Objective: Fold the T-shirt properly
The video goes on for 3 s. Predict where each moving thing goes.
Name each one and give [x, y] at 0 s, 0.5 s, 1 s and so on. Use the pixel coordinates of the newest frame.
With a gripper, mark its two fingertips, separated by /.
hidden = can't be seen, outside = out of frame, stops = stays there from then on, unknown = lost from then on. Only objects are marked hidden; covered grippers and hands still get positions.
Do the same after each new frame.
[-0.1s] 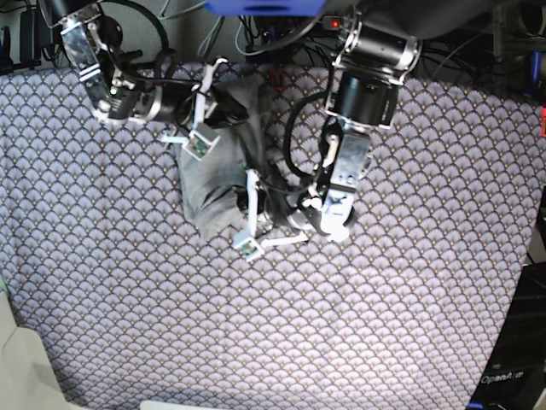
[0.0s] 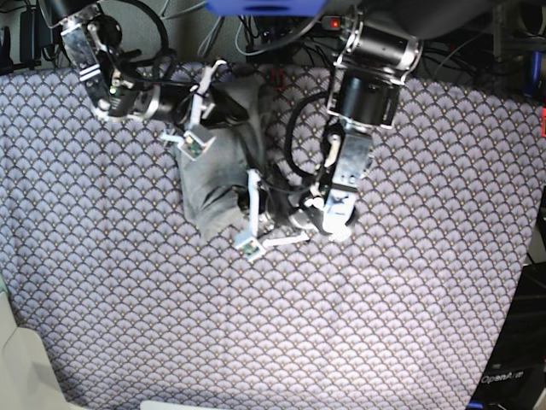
robot's left gripper: [246, 201]/[246, 201] [251, 204]/[251, 204] [285, 249]/[285, 249] [442, 222]/[442, 222] [472, 108]/[472, 107] [418, 25]/[418, 25] [358, 20]/[358, 20]
robot's right gripper: [243, 116]/[243, 117] [239, 116]/[238, 117] [219, 116]/[219, 118] [143, 146]/[142, 147] [30, 84]/[29, 85] [45, 20]/[44, 20] outside

